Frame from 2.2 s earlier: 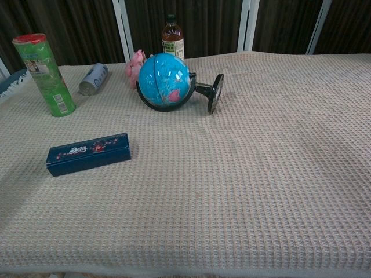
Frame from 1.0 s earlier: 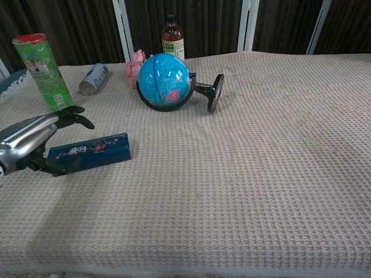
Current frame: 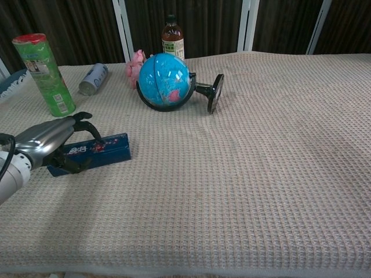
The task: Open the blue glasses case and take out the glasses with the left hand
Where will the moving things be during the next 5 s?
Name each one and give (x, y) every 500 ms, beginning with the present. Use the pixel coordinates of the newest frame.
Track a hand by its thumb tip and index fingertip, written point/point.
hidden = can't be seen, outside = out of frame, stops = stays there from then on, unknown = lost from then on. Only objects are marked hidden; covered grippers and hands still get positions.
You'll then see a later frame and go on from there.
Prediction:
blue glasses case: (89, 154) (89, 155) (88, 154) (89, 150) (90, 148) (90, 148) (86, 156) (77, 175) (78, 189) (88, 195) (88, 195)
wire-framed glasses: hidden hidden hidden hidden hidden hidden hidden (94, 180) (99, 180) (107, 180) (107, 180)
left hand: (92, 159)/(103, 143) (90, 155)/(100, 145) (88, 146)/(96, 141) (79, 132)/(86, 121) (62, 134)/(73, 125) (44, 152)/(61, 147) (39, 173)/(57, 169) (55, 200)/(77, 193) (83, 209)/(108, 196) (111, 202)/(139, 185) (101, 198)/(128, 184)

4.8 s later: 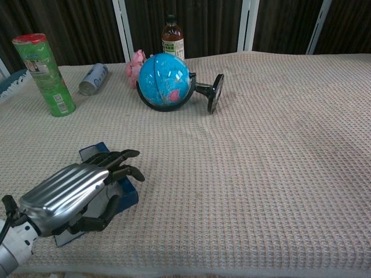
blue glasses case: (88, 195) (88, 195) (90, 196) (102, 199) (114, 194) (118, 190) stops
wire-framed glasses: (107, 180) (107, 180) (108, 181) (117, 178) (124, 174) stops
left hand: (117, 196)/(143, 180) (77, 199)/(105, 189) (86, 214)/(110, 206) (116, 200)/(138, 191) (132, 176)/(149, 166) (122, 153)/(138, 140) (110, 155)/(124, 132) (112, 157)/(126, 143) (115, 161)/(127, 149) (116, 161)/(126, 154) (117, 161)/(126, 155)

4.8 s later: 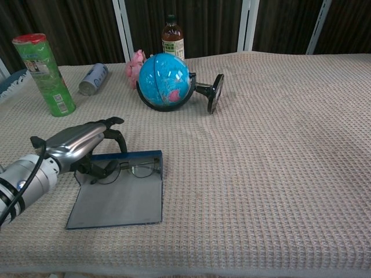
blue glasses case: (118, 189) (118, 191) (117, 188) (115, 183) (114, 175) (112, 164) (115, 159) (114, 157) (113, 157) (110, 154) (101, 146)
wire-framed glasses: (125, 172) (127, 173) (127, 169) (126, 162) (125, 154) (122, 144) (122, 141) (119, 144) (116, 167) (114, 200) (115, 200)
left hand: (116, 161)/(125, 155) (118, 160)/(127, 155) (119, 157)/(128, 152) (118, 150)/(127, 146) (117, 142)/(126, 137) (115, 130)/(125, 125) (115, 126)/(125, 120) (113, 124)/(123, 118) (112, 126)/(122, 120) (109, 124)/(117, 119) (99, 119)/(107, 113)

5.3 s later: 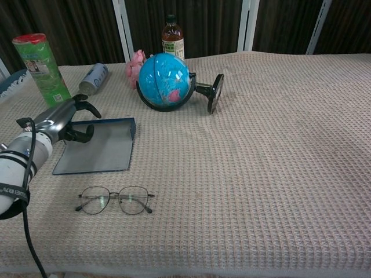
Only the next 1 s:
left hand: (91, 126)/(100, 117) (83, 133)/(92, 93) outside

